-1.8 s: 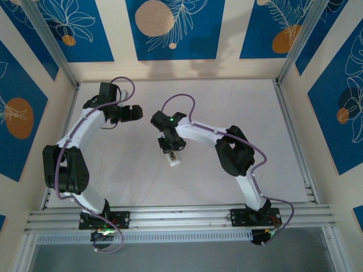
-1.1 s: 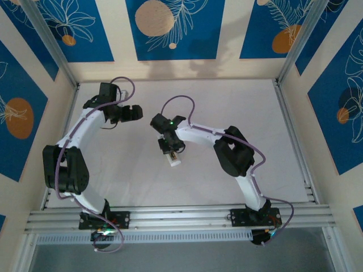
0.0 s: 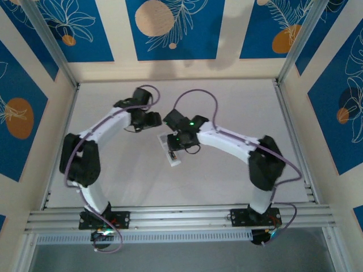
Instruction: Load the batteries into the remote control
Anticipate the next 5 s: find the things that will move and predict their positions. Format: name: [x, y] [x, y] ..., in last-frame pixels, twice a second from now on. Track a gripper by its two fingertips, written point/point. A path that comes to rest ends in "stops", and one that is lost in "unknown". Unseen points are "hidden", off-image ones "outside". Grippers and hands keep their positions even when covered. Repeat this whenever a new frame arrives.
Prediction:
robot's left gripper: [145, 127]/[158, 123] [156, 132]/[168, 129] [156, 135]/[167, 132] [158, 136]/[166, 134] stops
robot's right gripper: [173, 146]/[180, 144] [188, 145]/[197, 144] [189, 143]/[197, 142] [184, 147]/[192, 146] [170, 153]/[175, 152] [168, 150]/[172, 149] [168, 149]/[171, 149] stops

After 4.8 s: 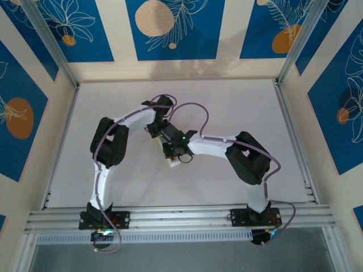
robot's left gripper: [159, 136]/[166, 134] [159, 136]/[166, 134] [159, 136]/[166, 134] [159, 136]/[166, 134] [159, 136]/[166, 134] [161, 134]/[172, 132] [156, 111]/[169, 110] [137, 120]/[152, 118] [138, 119]/[153, 117] [138, 119]/[152, 117] [131, 113]/[147, 114]
robot's right gripper: [169, 151]/[171, 151] [170, 152]/[170, 152] [170, 152]/[170, 152] [170, 153]/[170, 153] [174, 154]/[174, 154] [187, 146]/[193, 146] [177, 148]/[179, 148] [171, 156]/[171, 156] [170, 155]/[170, 155] [172, 150]/[174, 150] [178, 141]/[186, 141]

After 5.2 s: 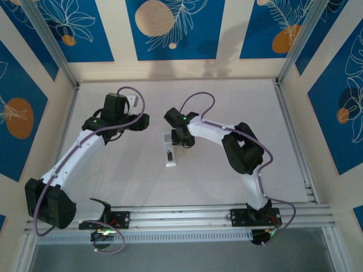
white battery cover: [180, 149] [179, 148] [180, 149] [180, 150] [180, 147] [171, 149] [170, 152] [170, 152] stops
robot's left gripper: [130, 117]/[146, 119] [130, 115]/[146, 118] [130, 115]/[146, 118] [130, 115]/[146, 118] [130, 115]/[146, 118] [120, 117]/[140, 117] stops
robot's right gripper: [178, 142]/[186, 142] [178, 144]/[185, 144] [177, 142]/[183, 142] [178, 143]/[183, 143] [178, 141]/[182, 140] [169, 138]/[173, 138] [168, 144]/[172, 144] stops

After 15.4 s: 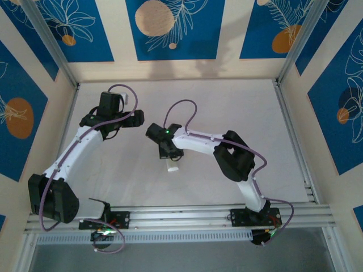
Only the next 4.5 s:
white remote control: [170, 154] [170, 154] [170, 154] [169, 154] [170, 154] [165, 144] [161, 136] [155, 135] [153, 135] [175, 134]
white battery cover: [171, 160] [171, 160] [171, 160] [170, 160] [171, 160] [167, 151] [163, 143] hidden hidden hidden
robot's left gripper: [119, 118]/[140, 116] [119, 118]/[140, 116] [120, 118]/[140, 117] [129, 118]/[147, 113] [130, 118]/[146, 113] [143, 120]/[154, 113] [157, 124]/[161, 121] [149, 121]/[151, 119] [146, 126]/[149, 124] [135, 104]/[154, 100]
robot's right gripper: [172, 154]/[172, 154] [170, 151]/[175, 151] [166, 155]/[177, 154] [166, 154]/[177, 152] [168, 156]/[174, 155] [161, 144]/[168, 144] [156, 139]/[162, 140] [151, 146]/[163, 138] [157, 141]/[160, 137] [177, 134]/[181, 134]

